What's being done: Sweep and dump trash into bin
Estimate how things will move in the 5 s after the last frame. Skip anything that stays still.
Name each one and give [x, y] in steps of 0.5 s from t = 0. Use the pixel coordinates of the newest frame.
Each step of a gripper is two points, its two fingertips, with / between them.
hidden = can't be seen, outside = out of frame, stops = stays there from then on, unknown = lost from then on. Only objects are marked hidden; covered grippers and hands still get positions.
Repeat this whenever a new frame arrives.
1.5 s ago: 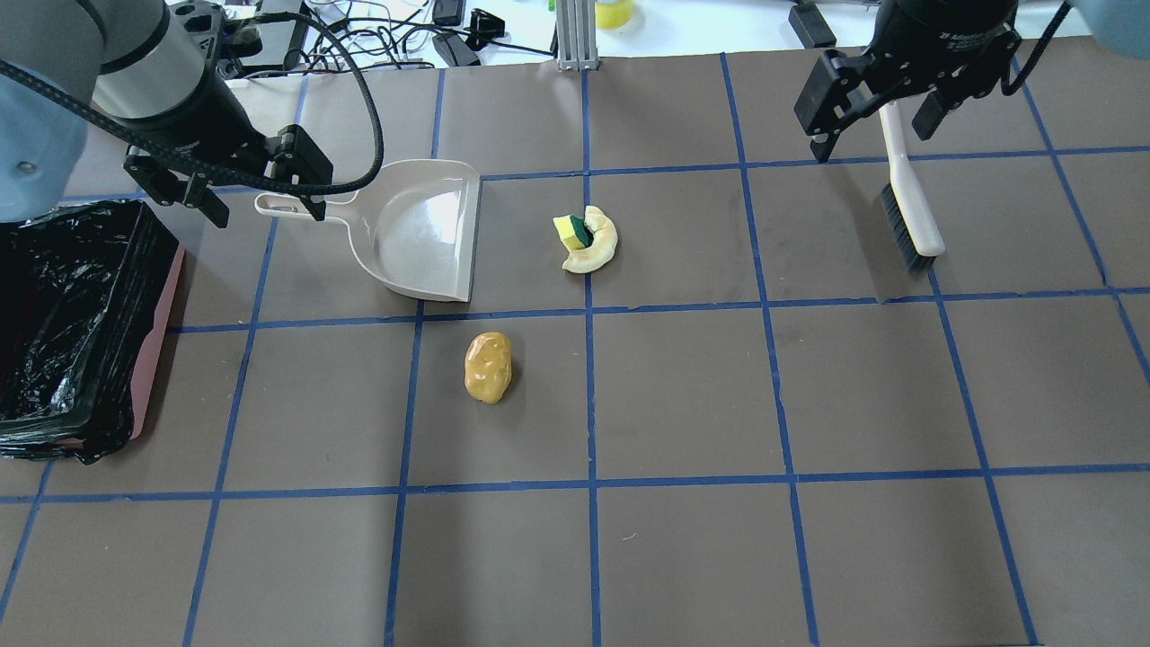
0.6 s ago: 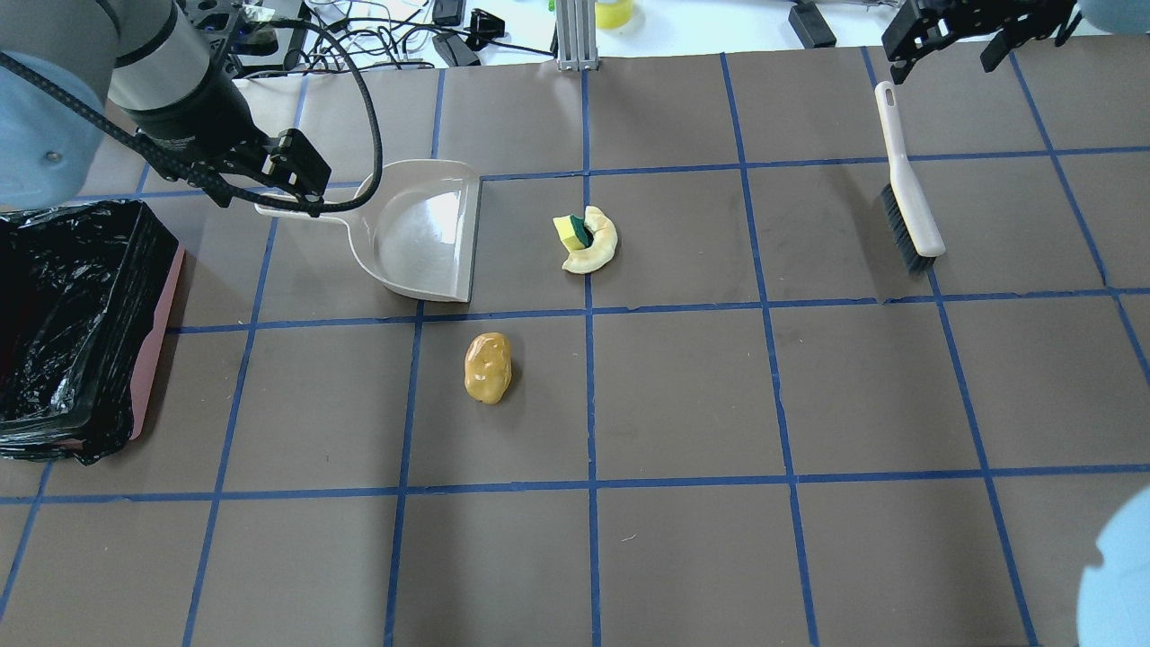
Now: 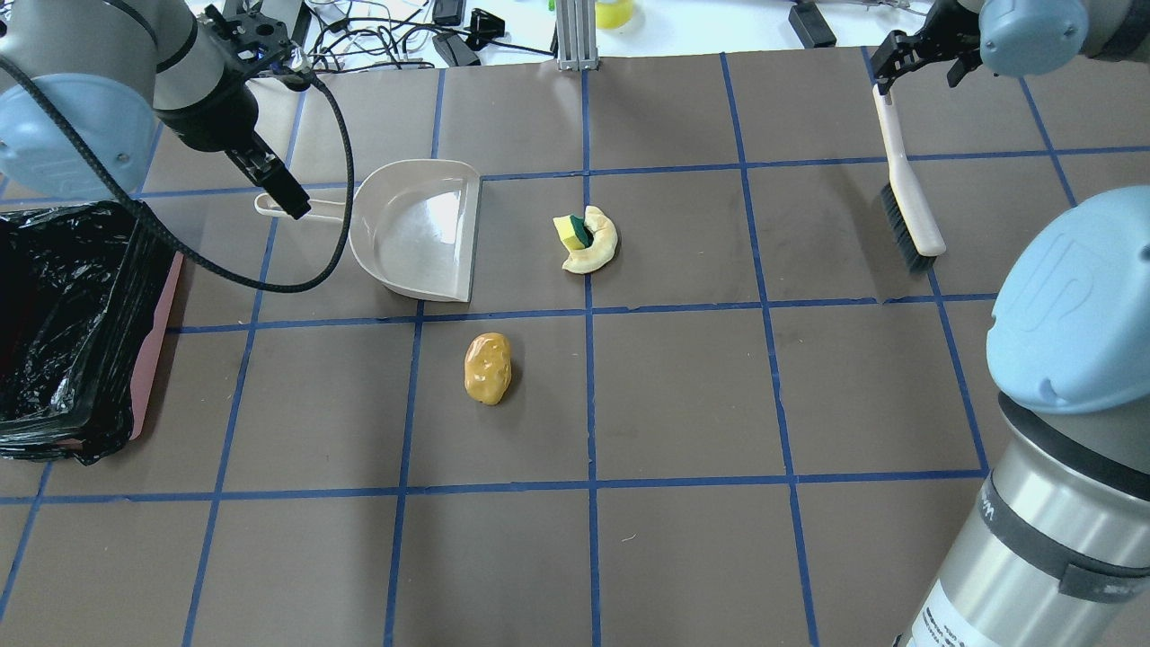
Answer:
beige dustpan: [406, 225] [406, 225] [406, 225] [406, 225] [406, 225] [406, 225] [406, 225] [406, 225] [411, 223] [434, 223] [444, 221]
white hand brush: [909, 189] [909, 189] [909, 189] [909, 189] [912, 187] [915, 185] [897, 178] [849, 165] [786, 170] [735, 184] [692, 198]
robot's left gripper: [256, 166]/[303, 213] [264, 168]/[287, 222] [229, 158]/[289, 184] [227, 178]/[291, 144] [256, 210]/[295, 157] [282, 221]/[304, 166] [298, 237]/[314, 184] [299, 228]/[309, 194] [302, 209]/[308, 189] [329, 201]/[336, 182] [345, 210]/[349, 190]
robot's right gripper: [885, 89]/[950, 82] [860, 105]/[918, 100] [854, 113]/[909, 109] [863, 119]/[898, 115] [870, 123]/[889, 121] [873, 123]/[889, 121] [871, 100]/[888, 98] [824, 85]/[842, 84] [766, 93]/[784, 93] [727, 102]/[745, 104] [683, 115]/[700, 117]

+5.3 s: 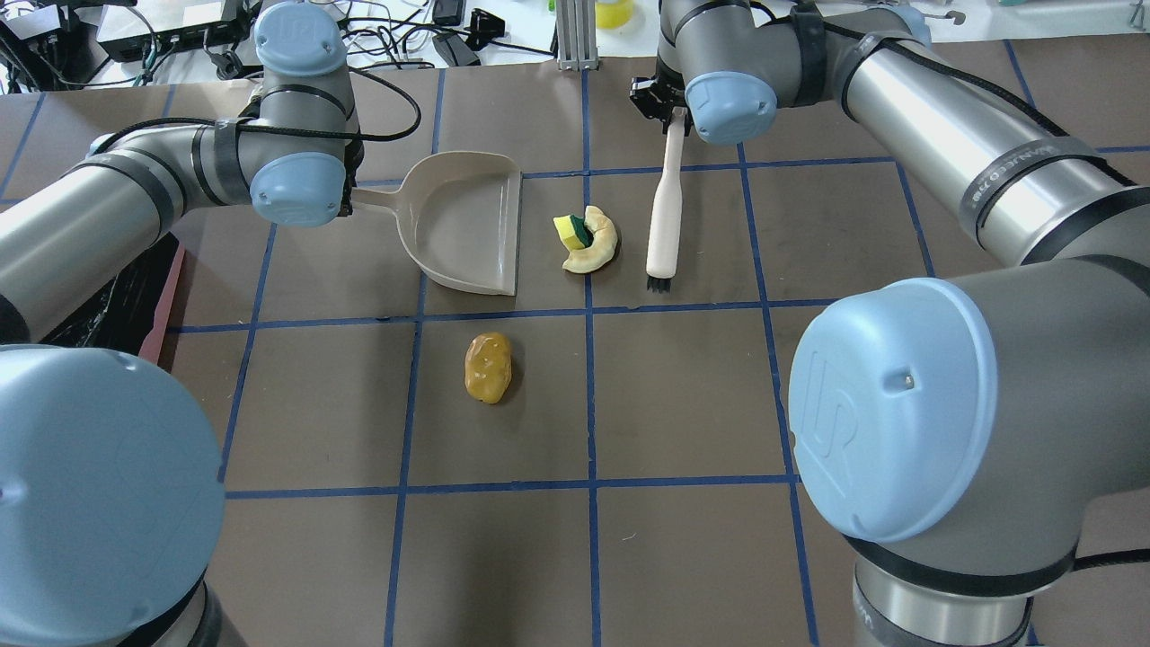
beige dustpan: [449, 219] [448, 219] [447, 219] [447, 219] [447, 219] [447, 219] [447, 219] [447, 219] [444, 216] [413, 233] [377, 264]
white hand brush: [667, 207] [643, 218] [624, 220] [609, 206] [567, 209] [525, 213] [485, 217] [504, 214] [567, 242] [614, 295] [632, 345]
yellow-green sponge: [573, 232] [573, 232] [569, 232] [551, 232] [509, 235] [466, 238] [429, 241] [432, 241] [426, 236] [392, 253] [354, 284]
pale croissant: [593, 241] [592, 241] [589, 239] [573, 235] [530, 234] [487, 233] [449, 232] [451, 235] [449, 231] [417, 247] [381, 278]
robot's left gripper: [345, 213]/[349, 193] [343, 216]/[346, 196] [344, 218]/[347, 198] [344, 219]/[348, 200] [345, 219]/[348, 200] [345, 219]/[348, 200] [345, 219]/[348, 200] [346, 219]/[349, 200] [340, 209]/[345, 189] [302, 212]/[308, 192] [261, 254]/[269, 234]
robot's right gripper: [668, 128]/[686, 130] [651, 148]/[667, 150] [635, 139]/[652, 141] [623, 123]/[639, 126] [586, 126]/[602, 130] [549, 124]/[565, 129] [508, 135]/[523, 142] [522, 135]/[538, 141] [583, 153]/[602, 159] [656, 219]/[676, 224] [657, 254]/[676, 260]

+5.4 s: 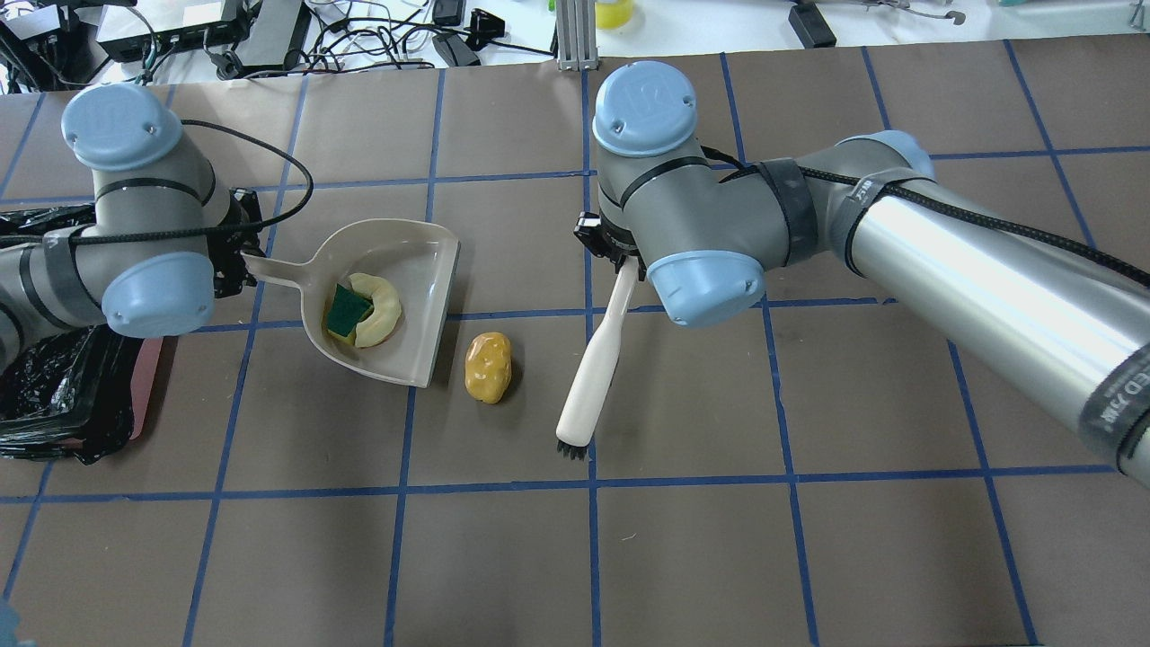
beige dustpan: [370, 297] [373, 337] [392, 347] [407, 350] [408, 349] [408, 349] [408, 349] [408, 349] [410, 345] [409, 340] [408, 335]
white hand brush: [597, 363] [579, 358] [567, 349] [551, 349] [521, 343] [488, 334] [457, 324] [463, 329] [495, 346] stops
yellow-green sponge: [347, 315] [352, 356] [374, 368] [391, 372] [391, 370] [389, 368] [385, 365] [386, 365] [390, 361] stops
pale croissant: [376, 309] [377, 349] [400, 361] [416, 365] [415, 363] [411, 360] [403, 356] [406, 356] [413, 352] [413, 347] [413, 342]
golden potato: [489, 367] [489, 367] [489, 367] [492, 367] [474, 355] [452, 336] [427, 308] [435, 313] [455, 324] [456, 319] [456, 313]
robot's left gripper: [252, 284]/[259, 263] [254, 327]/[261, 304] [270, 348]/[274, 324] [292, 354]/[295, 330] [291, 353]/[294, 329] [290, 351]/[293, 327] [289, 350]/[293, 326] [290, 349]/[294, 326] stops
robot's right gripper: [623, 269]/[642, 275] [598, 262]/[617, 266] [579, 253]/[597, 257] [565, 257]/[583, 261] [536, 254]/[553, 259] [513, 239]/[530, 244] [492, 231]/[508, 239] [495, 238]/[512, 244] [520, 252]/[538, 256] stops

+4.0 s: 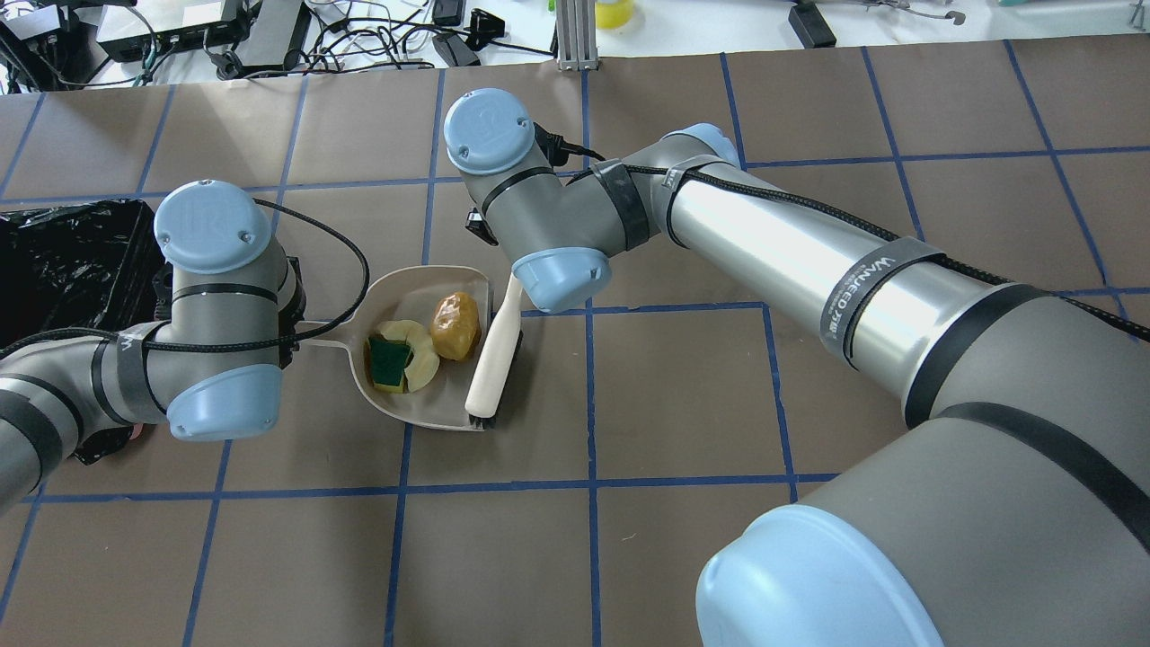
beige dustpan: [410, 345] [409, 340] [408, 335] [409, 328] [413, 314] [411, 298] [364, 247] [300, 182] [218, 137] [128, 196] [63, 222]
white hand brush: [498, 347] [494, 345] [490, 343] [488, 340] [516, 331] [582, 293] [687, 262] [806, 236] [913, 218] [929, 224] [926, 218]
yellow-green sponge: [390, 361] [389, 357] [389, 352] [389, 347] [394, 337] [391, 324] [347, 279] [286, 221] [209, 183] [113, 236] [44, 262]
pale croissant: [413, 352] [413, 347] [413, 342] [414, 337] [419, 326] [415, 310] [369, 262] [307, 199] [230, 158] [138, 216] [74, 244]
golden potato: [456, 325] [456, 319] [456, 312] [457, 305] [460, 289] [447, 267] [385, 210] [304, 137] [211, 87] [132, 139] [74, 164]
robot's left gripper: [293, 348]/[296, 324] [297, 342]/[301, 319] [294, 342]/[297, 318] [291, 339]/[293, 315] [302, 337]/[303, 314] [295, 334]/[294, 311] [291, 296]/[288, 273] [224, 229]/[219, 206] [116, 217]/[110, 193] [5, 247]/[3, 220] outside
robot's right gripper: [521, 253]/[538, 257] [516, 256]/[534, 260] [515, 255]/[533, 258] [509, 244]/[527, 248] [529, 235]/[547, 238] [585, 203]/[604, 205] [680, 159]/[700, 161] [809, 137]/[827, 137] [879, 138]/[897, 137] [898, 147]/[915, 147] [897, 139]/[914, 139]

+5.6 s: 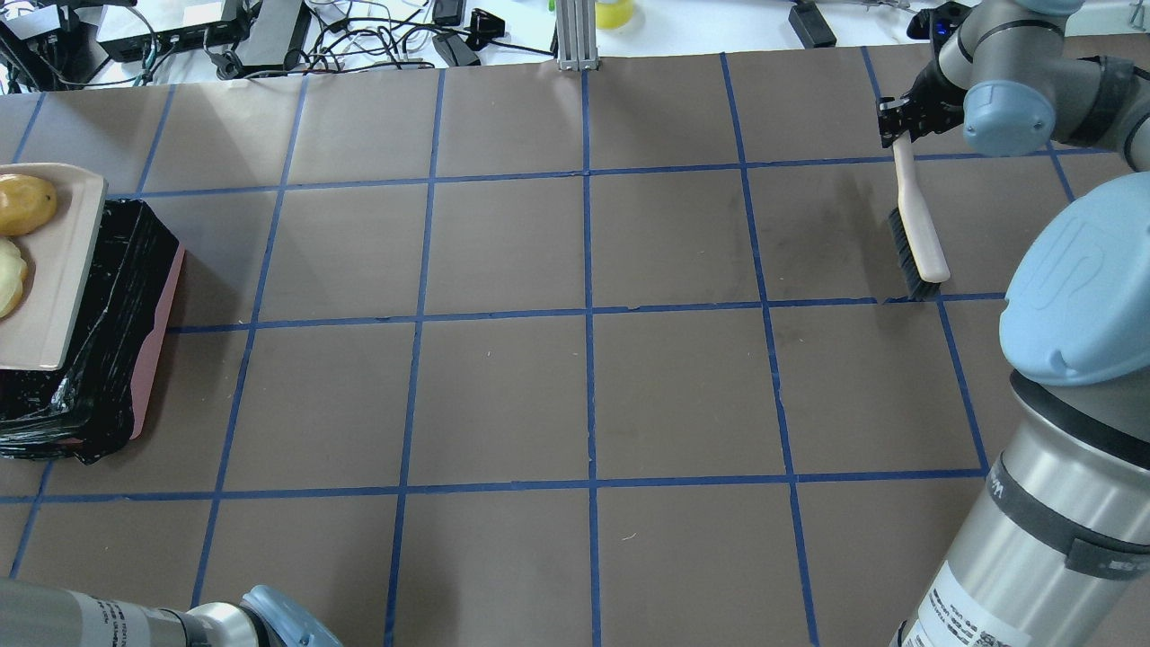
beige dustpan: [9, 266] [4, 290] [4, 302] [4, 299] [4, 277] [4, 254] [4, 223] [4, 204] [8, 183] [54, 170] [164, 173]
pale croissant: [5, 280] hidden hidden hidden hidden [68, 358] stops
golden potato: [14, 205] [5, 231] [4, 249] [7, 278] hidden hidden hidden hidden hidden hidden hidden
robot's left gripper: outside outside outside outside outside outside outside outside outside outside [36, 63]/[61, 45]
robot's right gripper: [887, 142]/[904, 142] [886, 142]/[903, 142] [882, 147]/[904, 147] [877, 144]/[920, 143] [897, 122]/[947, 122] [850, 118]/[912, 117] [801, 137]/[872, 137] [799, 172]/[870, 173] [799, 174]/[870, 175] [800, 174]/[871, 175] [814, 170]/[885, 170]

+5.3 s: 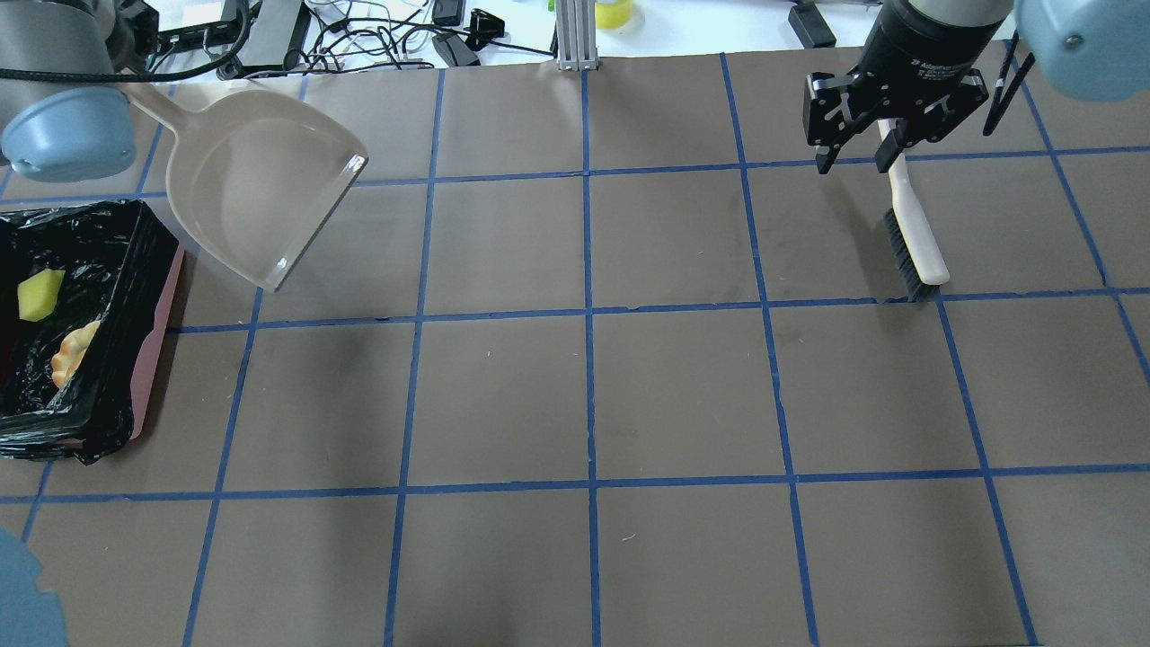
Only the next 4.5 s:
beige dustpan: [252, 178] [355, 195] [393, 208] [402, 216] stops
robot's left gripper: [124, 100]/[142, 79] [246, 162]/[254, 140] [288, 193]/[295, 173] [296, 199]/[302, 180] [289, 211]/[295, 192] [288, 217]/[292, 198] [294, 217]/[299, 198] [297, 220]/[301, 201] [296, 219]/[300, 200] [290, 218]/[297, 191]
robot's right gripper: [820, 167]/[879, 166] [808, 164]/[900, 162] stops

